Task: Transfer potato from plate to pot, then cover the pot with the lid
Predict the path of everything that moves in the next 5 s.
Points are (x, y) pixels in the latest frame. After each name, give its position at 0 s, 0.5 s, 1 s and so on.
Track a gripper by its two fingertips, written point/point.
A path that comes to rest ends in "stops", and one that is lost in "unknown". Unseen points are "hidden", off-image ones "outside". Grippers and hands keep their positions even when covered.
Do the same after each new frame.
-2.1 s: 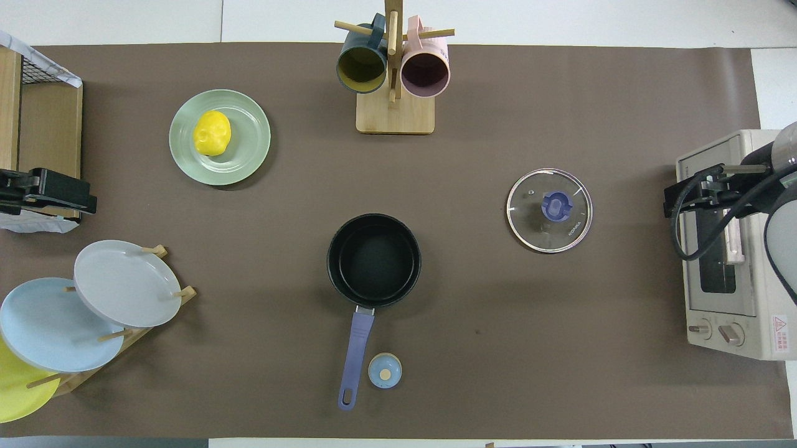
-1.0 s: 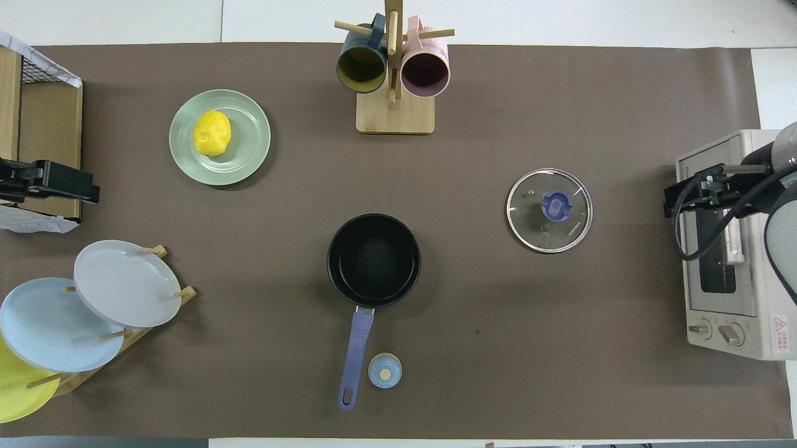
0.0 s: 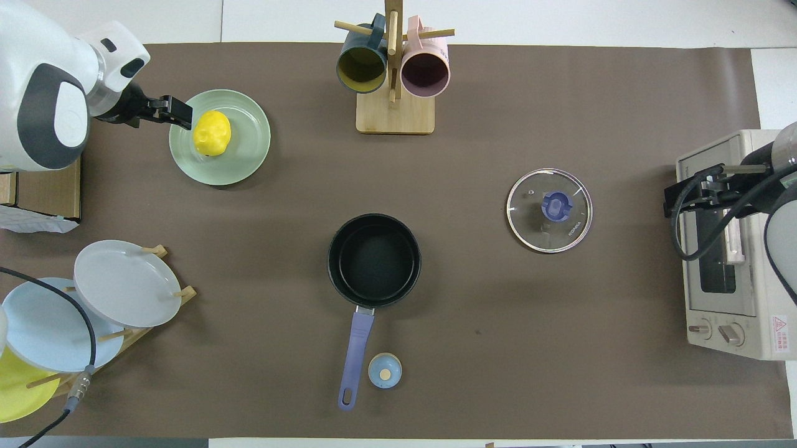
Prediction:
yellow potato: (212, 133) (212, 133) (212, 133) (212, 133) (209, 132) (202, 129) (189, 130) (249, 160) (331, 223) (362, 261) (373, 274)
robot's left gripper: (186, 122)/(138, 121) (218, 130)/(175, 125) (224, 131)/(182, 124) (226, 132)/(185, 124) (222, 132)/(193, 126) (219, 126)/(190, 120) (204, 122)/(169, 120) (267, 144)/(227, 150) (359, 217)/(321, 221) (381, 253)/(347, 255) (389, 262)/(356, 263)

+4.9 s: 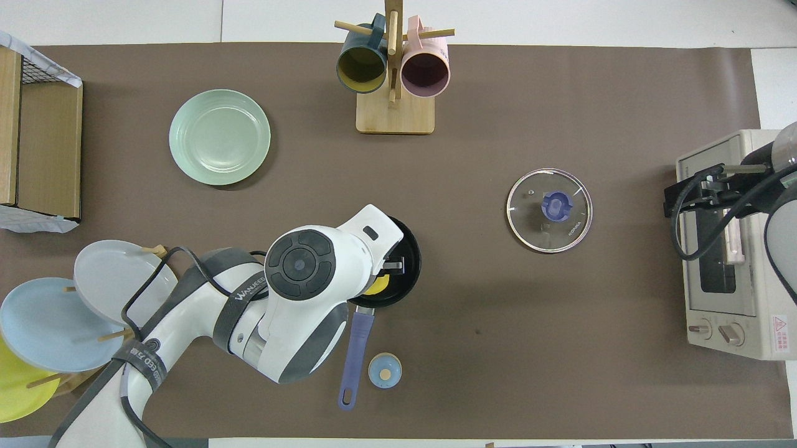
yellow potato: (372, 275) (377, 271) (379, 271) (379, 271) (379, 271) (384, 259) (384, 255) stops
robot's left gripper: (388, 263)/(355, 265) (391, 260)/(359, 261) (396, 266)/(364, 267) (396, 267)/(364, 267) (394, 263)/(358, 263) (338, 207)/(285, 211) (240, 185)/(179, 190) (170, 191)/(108, 188) (131, 188)/(69, 184) (115, 208)/(50, 205) (105, 219)/(39, 217)
robot's right gripper: (733, 211)/(668, 210) (733, 211)/(668, 210) (733, 211)/(668, 210) (712, 196)/(650, 201) (630, 196)/(578, 205) (598, 197)/(551, 207) (586, 191)/(543, 203) (584, 192)/(541, 204) (579, 195)/(537, 207) (578, 196)/(536, 208) (576, 201)/(537, 212)

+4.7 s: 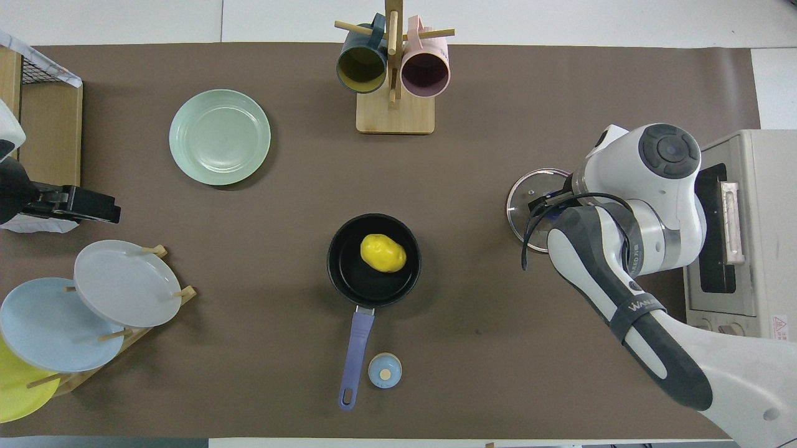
glass lid with blue knob: (549, 210) (551, 209) (544, 199) (471, 202) (407, 230) (375, 255) stops
robot's left gripper: (111, 213)/(45, 210) (89, 220)/(19, 217) (80, 203)/(7, 199) (84, 197)/(13, 194) (83, 198)/(12, 195) (78, 196)/(8, 194) (79, 195)/(8, 193) (81, 193)/(10, 191) stops
robot's right gripper: (577, 198)/(536, 210) (572, 203)/(539, 213) (567, 197)/(538, 207) (500, 189)/(465, 196) (416, 232)/(380, 235) (394, 258)/(359, 261) (397, 261)/(362, 264) (393, 265)/(358, 268) (392, 264)/(358, 267) (391, 260)/(356, 263) (391, 257)/(357, 261)

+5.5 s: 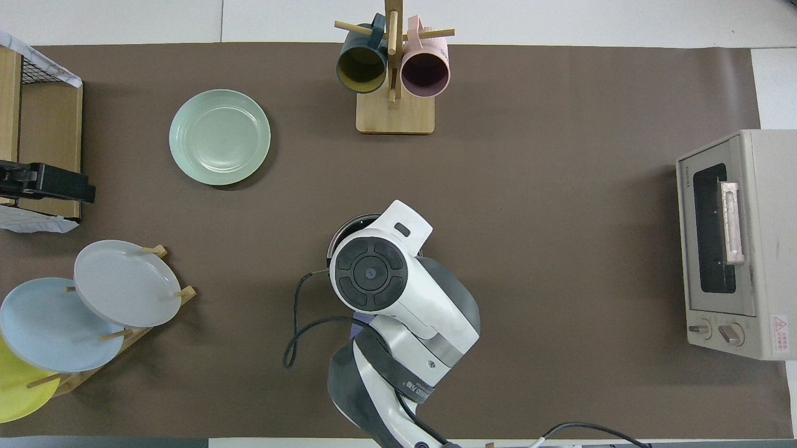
robot's left gripper: (85, 193)/(15, 190) (86, 193)/(16, 190) (88, 193)/(17, 190) (88, 193)/(18, 190) (89, 193)/(19, 190) (89, 193)/(19, 190) (89, 193)/(19, 190) (90, 194)/(20, 191) (97, 205)/(28, 202) (95, 202)/(26, 199) (95, 196)/(26, 193)
robot's right gripper: (398, 256)/(351, 261) (410, 239)/(358, 242) (511, 198)/(451, 204) (660, 193)/(594, 204) (690, 200)/(625, 211) (715, 223)/(649, 231) (727, 215)/(660, 221) (741, 213)/(674, 217) stops

